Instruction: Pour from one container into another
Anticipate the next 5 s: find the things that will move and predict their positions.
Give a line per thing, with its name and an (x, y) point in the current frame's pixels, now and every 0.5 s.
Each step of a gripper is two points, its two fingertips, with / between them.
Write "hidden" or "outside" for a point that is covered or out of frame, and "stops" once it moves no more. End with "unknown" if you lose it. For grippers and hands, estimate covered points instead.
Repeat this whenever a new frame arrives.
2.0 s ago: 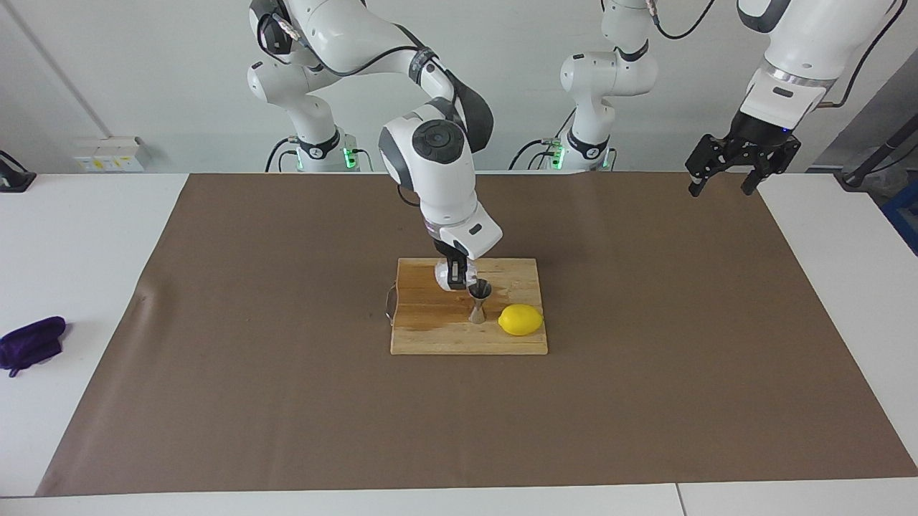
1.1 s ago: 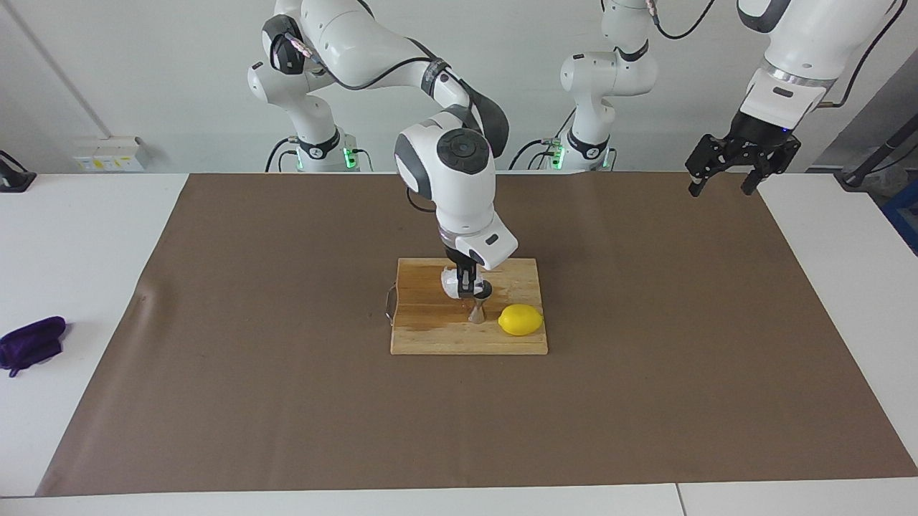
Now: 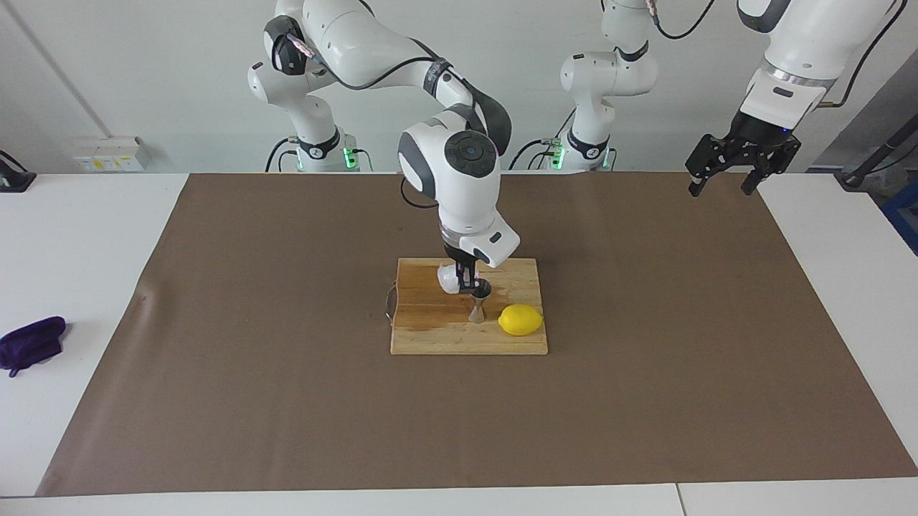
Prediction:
small clear glass cup: (456, 278) (455, 275) (453, 272) (461, 281) (455, 286) (358, 303) (244, 299) (201, 292) (214, 304) (219, 315) (219, 315)
robot's right gripper: (465, 290)/(463, 270) (461, 286)/(458, 265) (463, 284)/(461, 263) (471, 292)/(470, 272) (470, 297)/(470, 275) (365, 318)/(373, 295) (223, 318)/(239, 297) (198, 298)/(210, 279) (217, 312)/(226, 293) (207, 326)/(227, 290) (175, 308)/(210, 270)

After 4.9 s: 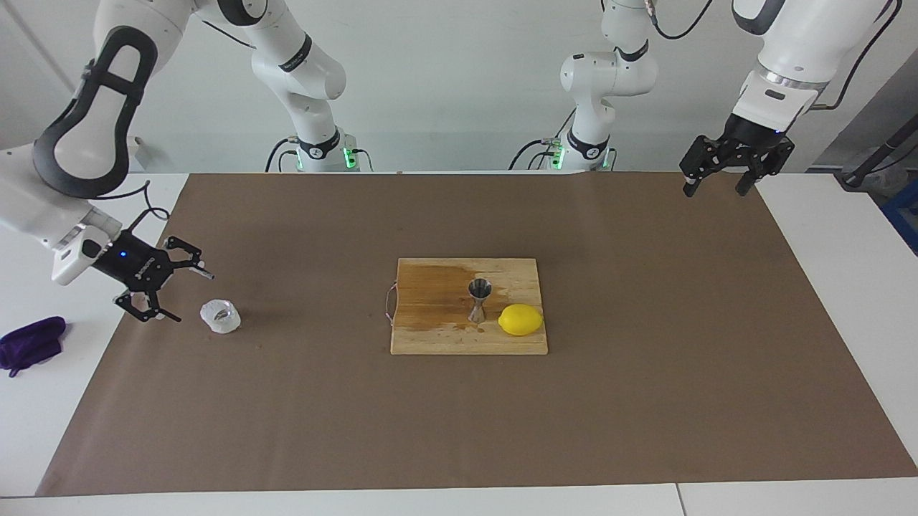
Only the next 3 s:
robot's left gripper: (691, 192)/(740, 191) (658, 192)/(706, 191) (616, 198)/(661, 196) (608, 202)/(651, 198) (620, 202)/(663, 199) (649, 195)/(695, 194) (677, 187)/(726, 188)
robot's right gripper: (181, 318)/(211, 279) (166, 285)/(216, 262) (170, 253)/(217, 253) (136, 205)/(189, 209) (136, 186)/(190, 190) (155, 177)/(207, 182) (154, 179)/(207, 183)

